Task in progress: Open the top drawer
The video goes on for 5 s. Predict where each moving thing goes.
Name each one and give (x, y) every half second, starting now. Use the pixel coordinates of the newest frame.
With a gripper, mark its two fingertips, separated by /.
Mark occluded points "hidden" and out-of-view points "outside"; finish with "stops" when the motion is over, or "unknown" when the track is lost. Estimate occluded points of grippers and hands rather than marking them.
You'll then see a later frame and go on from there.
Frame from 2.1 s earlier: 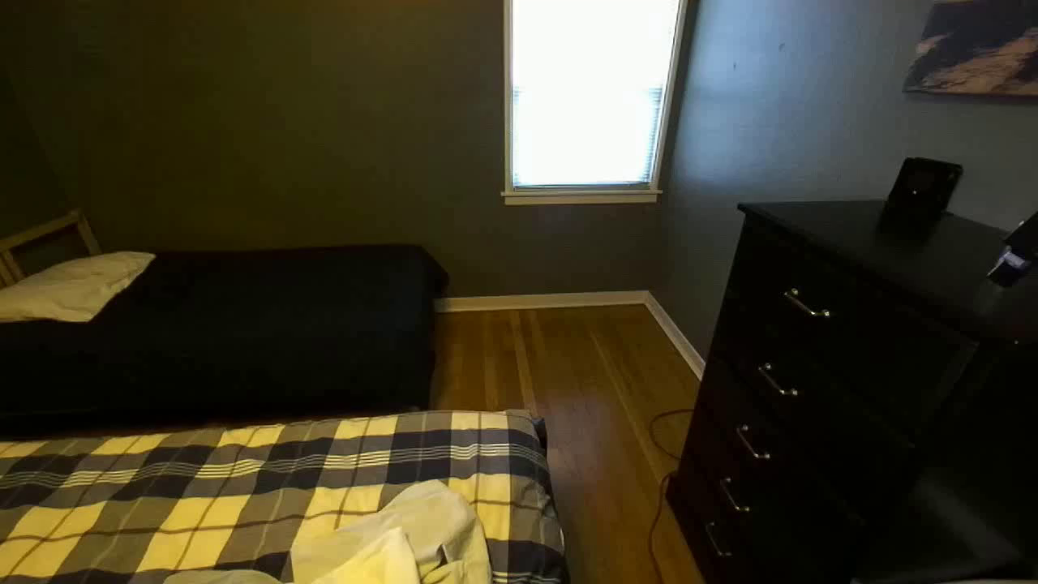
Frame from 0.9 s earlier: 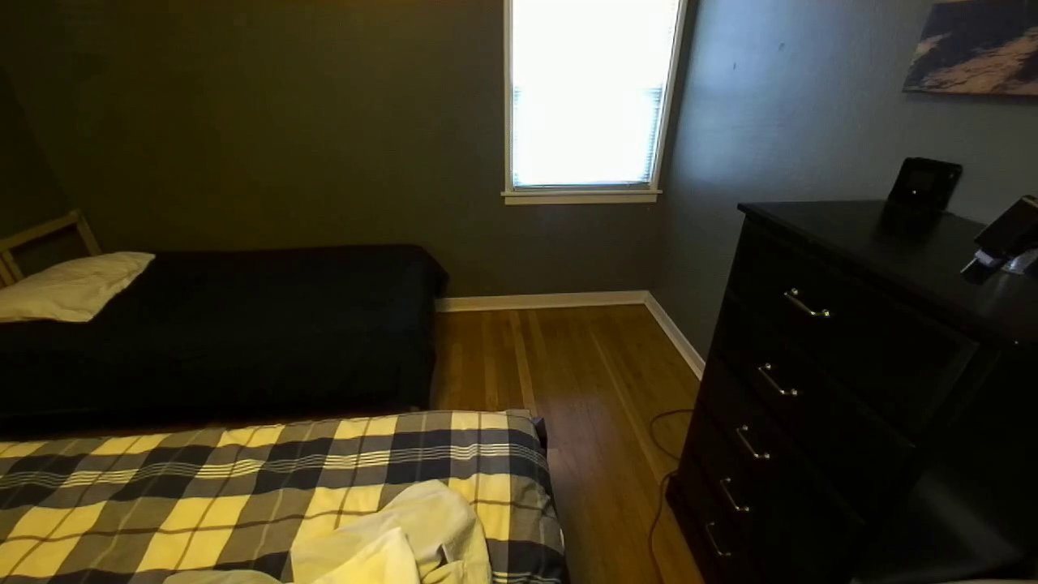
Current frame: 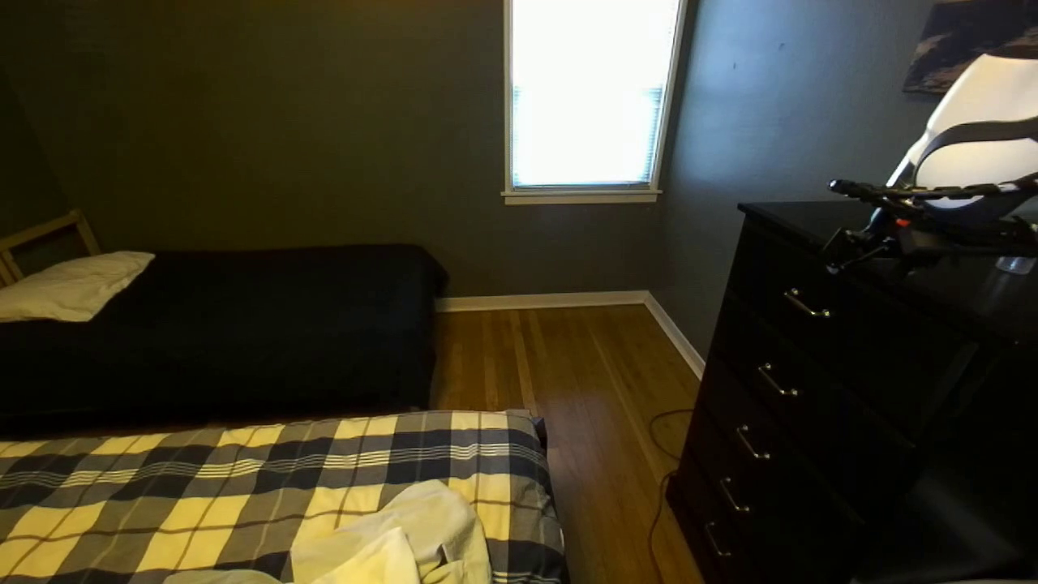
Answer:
gripper: (888, 282)/(832, 283) (855, 280)/(805, 285) (831, 285)/(785, 290) (831, 282)/(785, 286) (821, 290)/(776, 295) (813, 299)/(770, 305) (809, 303)/(767, 311) (804, 307)/(763, 316) (797, 308)/(758, 318) (792, 308)/(754, 319) (769, 309)/(732, 321)

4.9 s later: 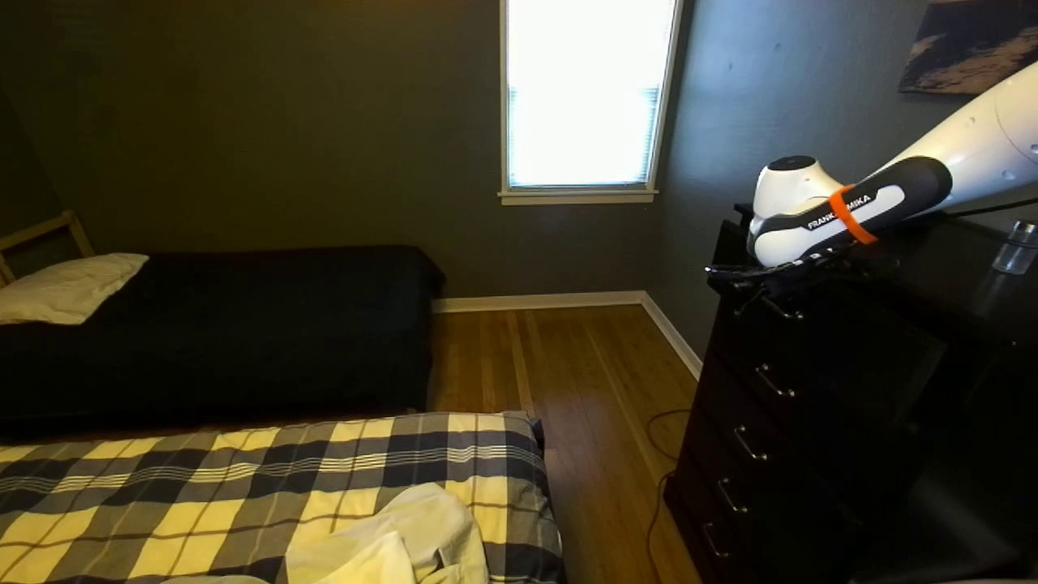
black dresser drawer with metal handle: (827, 323) (812, 322) (796, 320) (783, 320) (783, 320) (783, 320) (782, 320) stops
gripper: (777, 309)/(740, 320) (696, 312)/(661, 325) (642, 312)/(613, 328) (696, 256)/(663, 271) (761, 219)/(719, 224) (778, 240)/(736, 230) (759, 265)/(720, 245) (741, 280)/(703, 258) (734, 283)/(697, 261) stops

